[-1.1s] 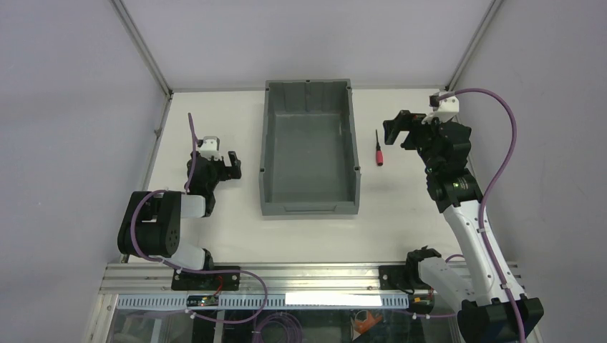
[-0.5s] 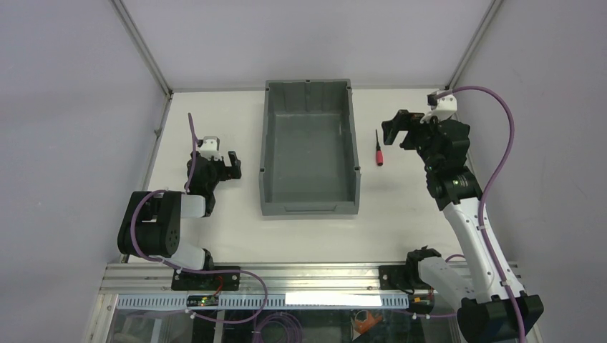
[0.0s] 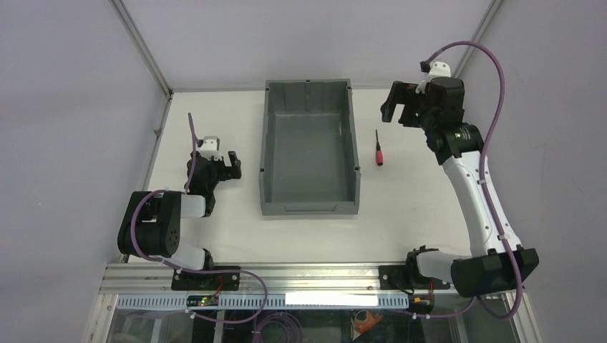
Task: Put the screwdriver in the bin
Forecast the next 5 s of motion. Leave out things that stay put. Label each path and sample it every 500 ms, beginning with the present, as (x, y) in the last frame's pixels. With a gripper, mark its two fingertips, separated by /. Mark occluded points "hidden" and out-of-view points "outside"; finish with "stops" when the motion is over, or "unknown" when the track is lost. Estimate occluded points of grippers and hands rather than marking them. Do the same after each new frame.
red-handled screwdriver: (378, 150) (378, 150) (378, 150) (378, 150) (378, 150) (379, 149) (381, 143) (381, 128) (374, 118) (353, 110) (336, 114)
right gripper: (385, 120)/(402, 124) (377, 124)/(397, 126) (370, 136)/(393, 138) (368, 149)/(391, 150) (370, 156)/(387, 156) (375, 156)/(383, 156) (378, 151)/(385, 151) (377, 137)/(386, 138) (370, 128)/(379, 130) (348, 121)/(358, 123) (332, 126)/(342, 127)

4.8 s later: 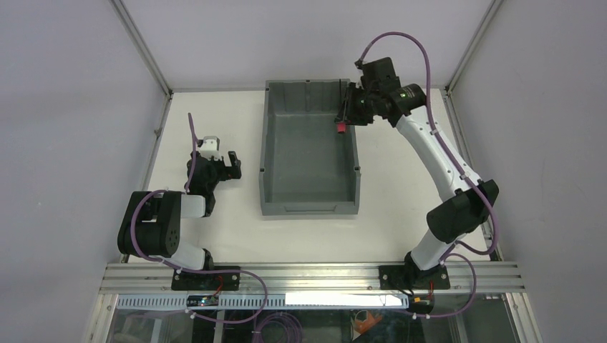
red-handled screwdriver: (340, 109) (332, 119) (323, 131) (319, 141) (316, 149) stops
right gripper: (336, 121)/(346, 123) (328, 131)/(337, 132) (319, 141)/(328, 142) (314, 149)/(324, 150) (312, 156)/(321, 156) (310, 158)/(319, 158) (305, 160)/(321, 160) (300, 148)/(325, 149) (307, 128)/(332, 130) (343, 117)/(361, 121) (371, 127)/(388, 132)

